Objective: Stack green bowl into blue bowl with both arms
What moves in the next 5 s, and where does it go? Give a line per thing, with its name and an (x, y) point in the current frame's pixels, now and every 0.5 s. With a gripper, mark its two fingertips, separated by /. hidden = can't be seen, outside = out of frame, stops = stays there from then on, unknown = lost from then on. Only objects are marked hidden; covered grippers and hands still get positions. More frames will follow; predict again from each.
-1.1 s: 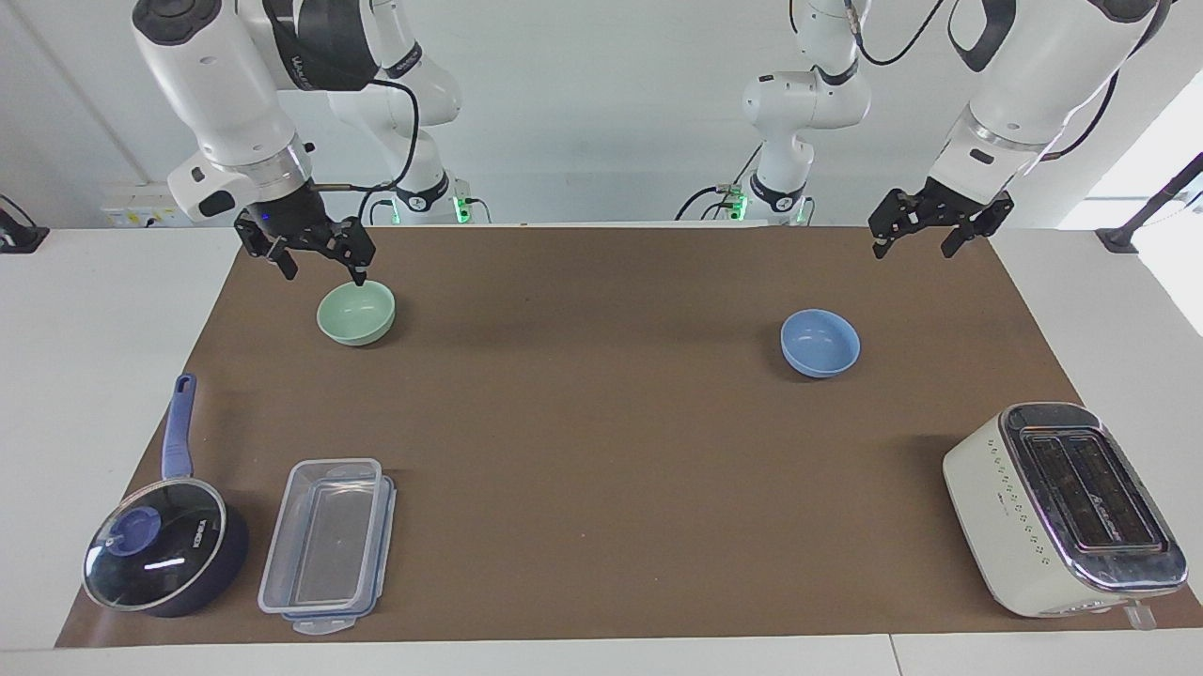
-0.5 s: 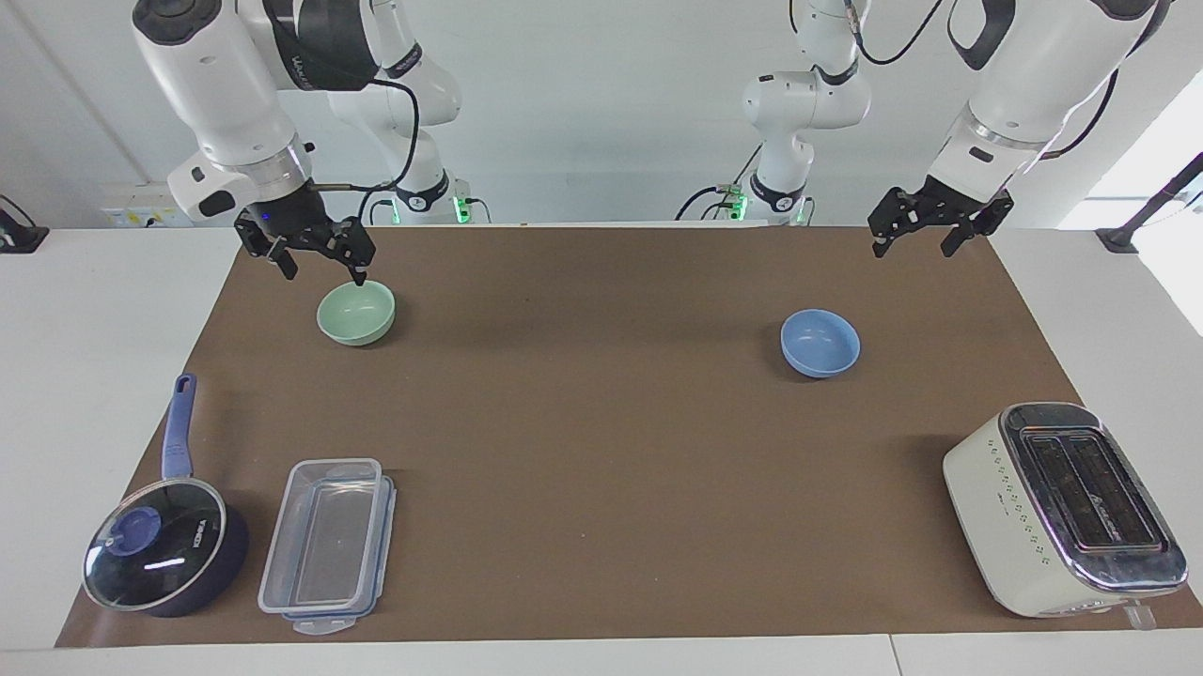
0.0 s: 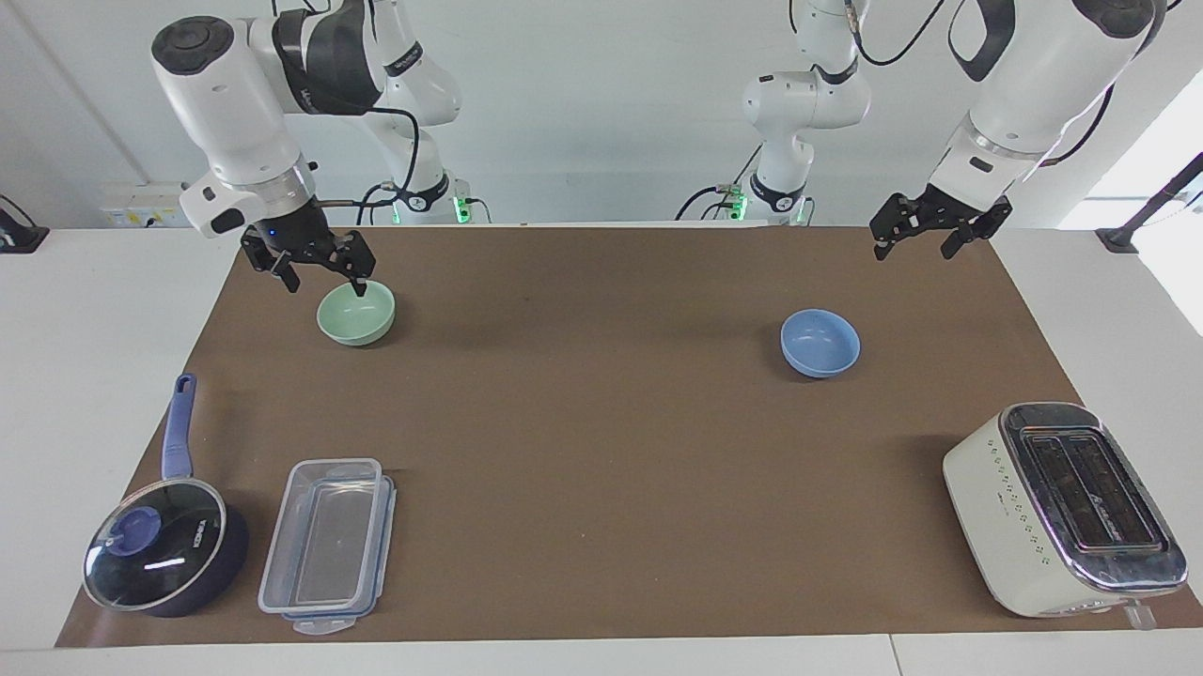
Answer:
green bowl: (355, 314) (355, 314) (355, 314) (355, 314) (355, 314) (350, 315) (358, 313) (418, 300) (482, 303) (554, 314) (588, 319)
blue bowl: (820, 344) (820, 344) (820, 344) (820, 344) (817, 341) (714, 335) (608, 332) (595, 338) stops
robot's left gripper: (884, 255)/(946, 253) (866, 306)/(919, 308) (837, 335)/(885, 338) (838, 343)/(871, 346) (853, 347)/(855, 347) (761, 339)/(763, 339) (634, 331)/(636, 331) (623, 336)/(634, 336) (686, 321)/(737, 316) (829, 304)/(881, 295) (852, 263)/(913, 258)
robot's right gripper: (298, 287)/(360, 291) (297, 305)/(353, 304) (297, 315)/(348, 314) (295, 318)/(344, 313) (311, 318)/(336, 315) (316, 317)/(318, 317) (311, 320)/(314, 320) (372, 299)/(375, 299) (439, 302)/(441, 302) (523, 319)/(526, 319) (551, 322)/(553, 322)

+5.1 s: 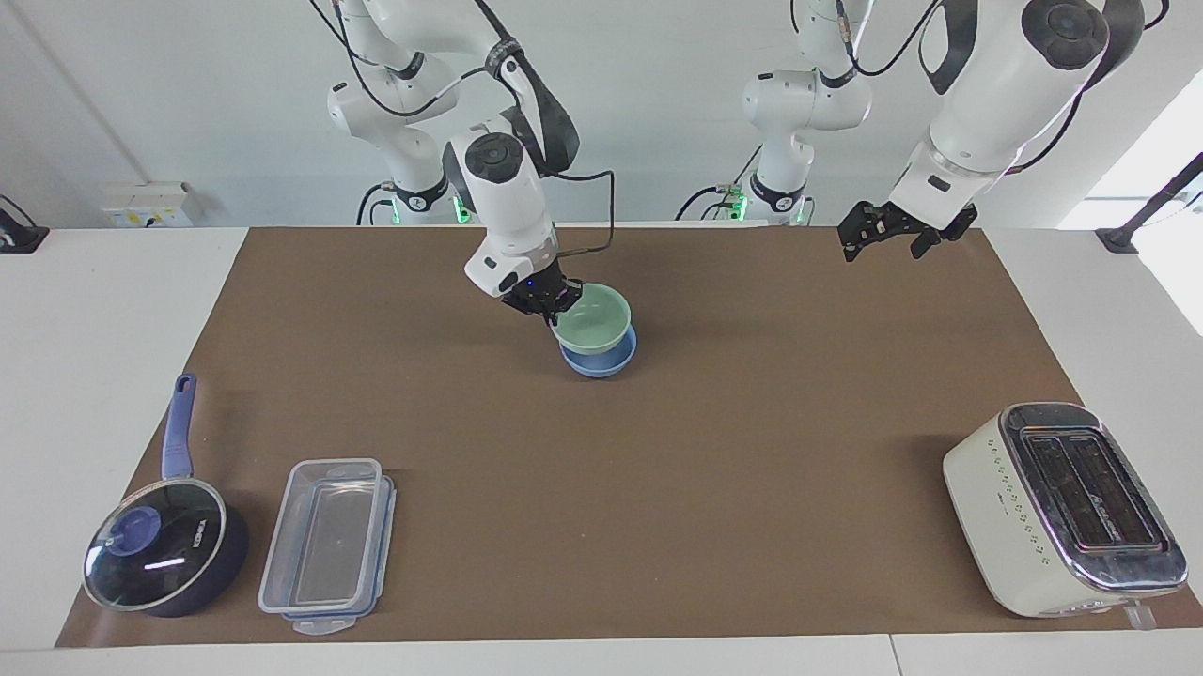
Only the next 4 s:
robot's left gripper: (853, 257)/(915, 253) (866, 209)/(930, 207) (868, 257)/(929, 255) (858, 254)/(918, 253) stops
robot's right gripper: (551, 323)/(554, 323) (555, 338)/(558, 337) (560, 338)/(563, 338) (558, 338)/(565, 337) (518, 332)/(565, 325) (416, 335)/(470, 335) (350, 326)/(410, 330) (317, 296)/(380, 301) (299, 280)/(364, 284)

